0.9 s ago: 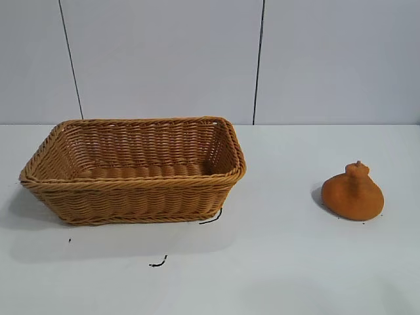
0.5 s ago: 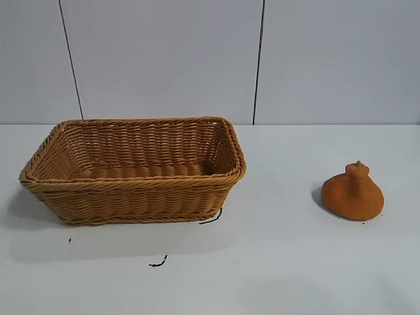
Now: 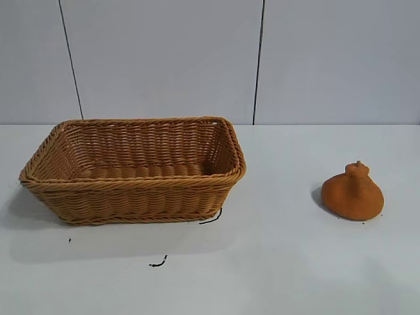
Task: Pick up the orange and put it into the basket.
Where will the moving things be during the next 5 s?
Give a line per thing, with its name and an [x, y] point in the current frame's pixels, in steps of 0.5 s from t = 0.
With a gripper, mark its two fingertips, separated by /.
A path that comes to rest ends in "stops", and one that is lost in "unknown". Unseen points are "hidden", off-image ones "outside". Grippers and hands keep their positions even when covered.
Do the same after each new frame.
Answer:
orange: [352, 194] [352, 194] [352, 194] [351, 194] [355, 144] [337, 57] [236, 57] [153, 85] [151, 147] [151, 168] [150, 168]
black gripper: outside outside [348, 123]/[411, 124] [332, 182]/[387, 183] [344, 146]/[380, 134] [328, 58]/[363, 40] [228, 58]/[261, 42] [146, 87]/[175, 75] [137, 149]/[174, 137] [140, 123]/[193, 116] [238, 118]/[289, 114]

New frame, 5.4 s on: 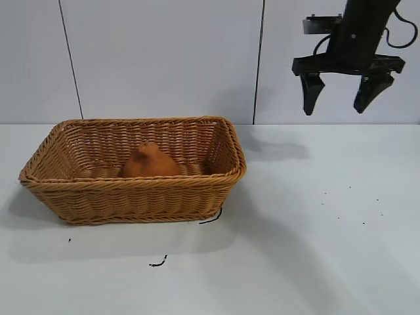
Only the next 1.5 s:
black gripper: [308, 115]/[359, 112] [360, 113]/[409, 111] [393, 106]/[419, 107] outside

